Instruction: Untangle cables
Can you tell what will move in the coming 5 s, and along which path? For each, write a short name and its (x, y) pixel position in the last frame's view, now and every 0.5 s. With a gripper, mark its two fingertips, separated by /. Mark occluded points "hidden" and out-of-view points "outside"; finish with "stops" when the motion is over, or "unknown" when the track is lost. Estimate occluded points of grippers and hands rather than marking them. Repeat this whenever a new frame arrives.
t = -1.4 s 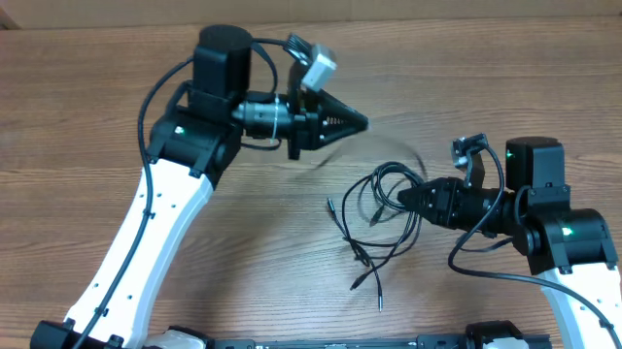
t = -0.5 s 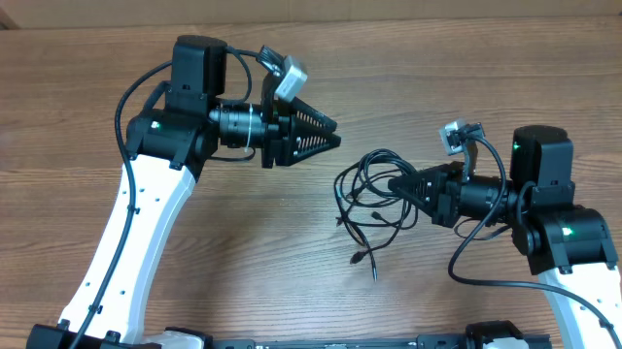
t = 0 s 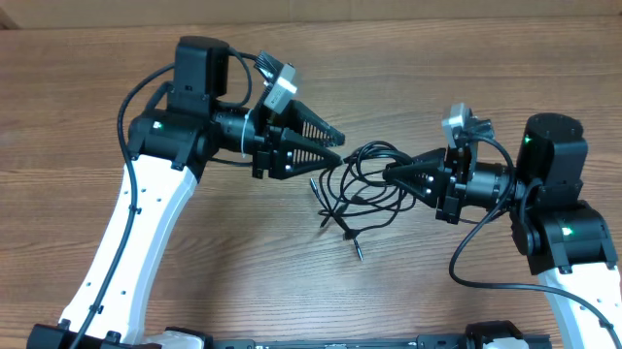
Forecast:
tangled black cable bundle: (363, 186) (362, 183) (362, 181) (360, 177) (350, 174) (348, 179) (348, 178) (361, 180) (374, 185) (377, 191) (380, 198)
robot's left gripper: (345, 143)/(340, 160) (357, 148)/(351, 173) (364, 156)/(360, 175) (365, 163)/(365, 163) (349, 162)/(349, 163) (350, 169)/(351, 169) (348, 163)/(348, 163) (383, 172)/(383, 172) (389, 169)/(389, 169) (392, 172)/(392, 172) (386, 166)/(386, 166)
robot's right gripper: (386, 171)/(386, 171) (387, 158)/(387, 158) (388, 152)/(388, 152) (384, 176)/(389, 143) (383, 159)/(402, 145) (384, 166)/(406, 143) (385, 170)/(407, 148) (382, 181)/(395, 161) (383, 179)/(393, 163) (388, 171)/(391, 167) (385, 176)/(385, 176)

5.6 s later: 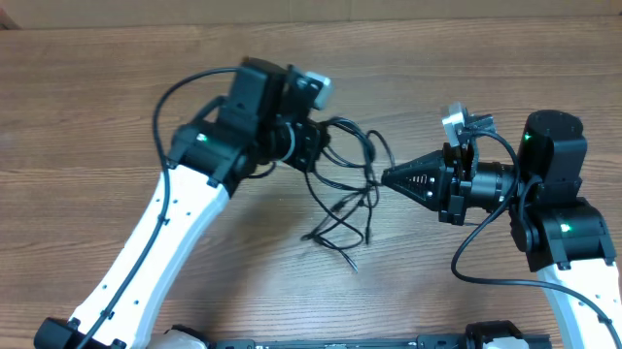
tangled black cable bundle: (345, 179) (278, 155) (354, 173) (370, 187) (374, 195) (373, 202) (370, 207) (357, 206) (314, 177) (319, 178) (344, 185)
robot's left gripper: (325, 138)/(325, 138) (303, 127)/(303, 127) (355, 164)/(355, 164) (386, 186)/(386, 186) (385, 177)/(385, 177) (372, 163)/(372, 163) (358, 170)/(358, 170) (326, 176)/(326, 176) (302, 161)/(302, 161) (329, 172)/(329, 172) (348, 179)/(348, 179)
robot's right gripper: (384, 179)/(384, 179) (384, 188)/(384, 183) (381, 192)/(387, 172) (382, 184)/(390, 168) (387, 176)/(387, 175) (384, 186)/(384, 186) (386, 193)/(386, 193) (386, 191)/(386, 191) (386, 208)/(382, 177) (381, 185)/(391, 165) (378, 162)/(389, 160)

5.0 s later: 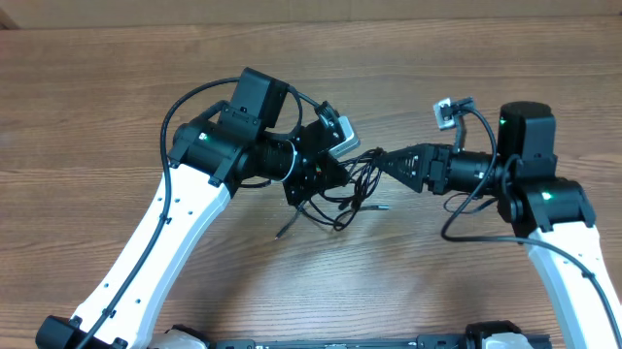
tangled black cable bundle: (344, 185) (349, 185) (360, 183) (362, 185) (363, 184) (363, 184) (363, 184) (365, 180) (370, 171) (367, 162) (366, 157)
robot's left gripper: (348, 179)/(348, 179) (352, 181)/(353, 182) (367, 188)/(367, 188) (363, 182)/(368, 192) (345, 165)/(352, 175) (368, 174)/(375, 186) (376, 154)/(381, 160) (371, 151)/(375, 155) (375, 159)/(375, 159) (372, 155)/(372, 155) (350, 133)/(350, 133)
robot's right gripper: (378, 162)/(389, 160) (375, 168)/(382, 166) (377, 166)/(378, 166) (378, 165)/(378, 165) (376, 165)/(376, 165) (376, 170)/(376, 170) (377, 172)/(377, 172) (378, 170)/(378, 170) (380, 157)/(380, 157) (381, 156)/(381, 155) (382, 151)/(382, 151)

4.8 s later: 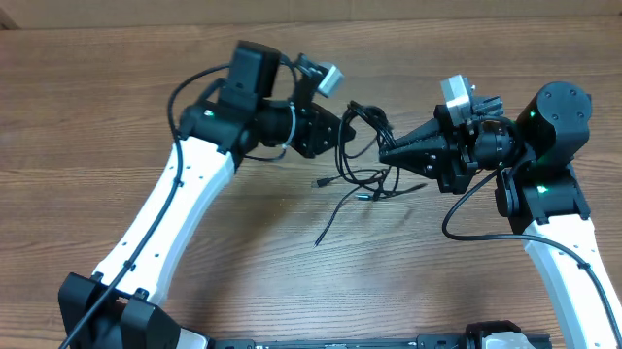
tangled black cable bundle: (365, 157) (366, 156) (381, 155) (387, 153) (373, 151) (332, 137) (306, 122) (331, 140) (355, 154) (348, 140) (334, 134)
robot's left gripper: (352, 133)/(352, 133) (351, 134)/(351, 134) (382, 145)/(382, 145) (384, 131)/(384, 131) (358, 125)/(359, 125) (309, 105)/(310, 105) (306, 98)/(306, 98) (337, 130)/(337, 130) (375, 144)/(375, 145) (355, 118)/(355, 118) (341, 111)/(341, 111)
robot's right gripper: (381, 154)/(381, 154) (383, 149)/(383, 149) (384, 152)/(384, 151) (382, 149)/(382, 149) (380, 142)/(380, 142) (376, 141)/(376, 141) (380, 180)/(368, 143) (381, 181)/(368, 145) (381, 178)/(367, 148) (381, 172)/(368, 149) (394, 131)/(391, 127)

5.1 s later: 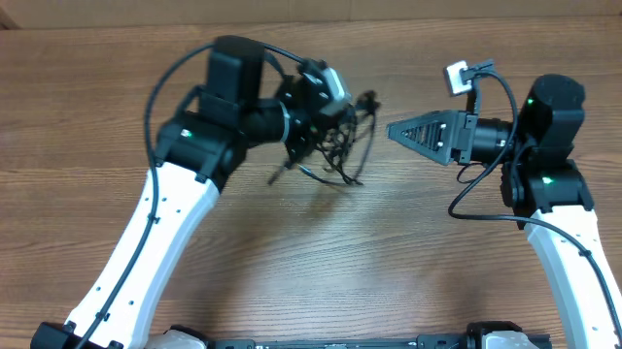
tangled black cable bundle: (338, 141) (354, 144) (340, 143) (312, 130) (328, 136) (352, 147) (356, 148) (358, 147) stops
robot's left gripper: (352, 118)/(352, 119) (364, 120)/(364, 120) (331, 102)/(331, 102) (289, 91)/(289, 91) (342, 118)/(342, 118) (361, 131)/(362, 131) (366, 129)/(366, 129) (368, 119)/(368, 120) (373, 121)/(373, 121) (371, 116)/(371, 116) (367, 110)/(367, 110)
robot's right gripper: (389, 134)/(386, 130) (372, 148)/(372, 148) (374, 156)/(373, 156) (374, 157)/(374, 157) (373, 149)/(370, 148) (372, 137)/(372, 140) (373, 132)/(372, 135) (366, 136)/(366, 138) (346, 144)/(346, 146) (346, 142)/(345, 141) (346, 150)/(345, 147)

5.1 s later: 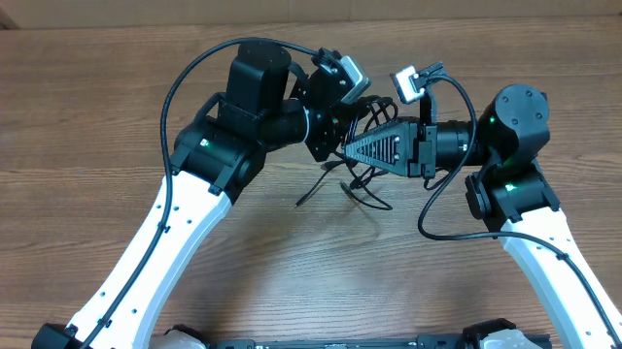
tangled black cable bundle: (360, 143) (356, 164) (355, 171) (356, 173) (356, 191) (355, 189) (347, 178) (339, 170) (342, 161) (333, 160) (309, 178)
robot's left gripper: (365, 109)/(365, 109) (358, 139)/(358, 139) (360, 146)/(360, 146) (351, 153)/(351, 153) (346, 181)/(346, 181) (348, 180)/(348, 180) (344, 172)/(344, 172) (333, 151)/(333, 151) (337, 142)/(337, 142) (334, 132)/(334, 132) (298, 160)/(298, 160)
robot's right gripper: (347, 151)/(345, 148) (352, 149)/(350, 144) (358, 137)/(357, 136) (368, 111)/(366, 110) (371, 89)/(369, 89) (373, 79)/(370, 81) (380, 85)/(381, 92) (373, 107)/(374, 113) (371, 111)/(370, 118) (372, 111)/(368, 127) (372, 111)/(367, 128)

